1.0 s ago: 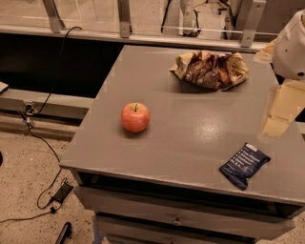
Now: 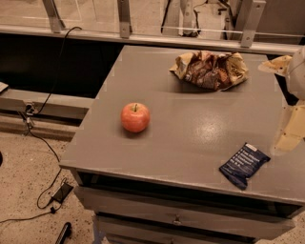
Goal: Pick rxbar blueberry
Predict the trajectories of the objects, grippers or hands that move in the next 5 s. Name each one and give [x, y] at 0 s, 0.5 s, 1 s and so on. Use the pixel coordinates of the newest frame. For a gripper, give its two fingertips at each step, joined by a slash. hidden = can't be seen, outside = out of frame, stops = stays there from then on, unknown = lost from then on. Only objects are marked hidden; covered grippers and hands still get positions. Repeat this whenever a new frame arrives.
dark blue RXBAR packet: [245, 165] [245, 165] [245, 165] [245, 165] [245, 165] [245, 165] [245, 165] [245, 165] [245, 165] [246, 166] [240, 161]
robot gripper: [259, 68]/[276, 153] [255, 72]/[281, 158] [246, 82]/[285, 163] [236, 95]/[290, 169] [228, 105]/[293, 173] [221, 115]/[295, 176] [215, 128]/[294, 183] [217, 138]/[286, 185] [226, 153]/[267, 182] [230, 156]/[260, 176] [225, 151]/[252, 169]

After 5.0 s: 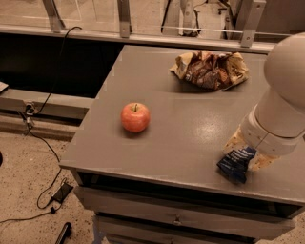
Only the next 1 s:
dark blue RXBAR packet: [240, 161] [252, 147] [264, 133]
robot gripper: [225, 151]/[252, 169] [236, 135]/[264, 156] [248, 120]/[275, 143]

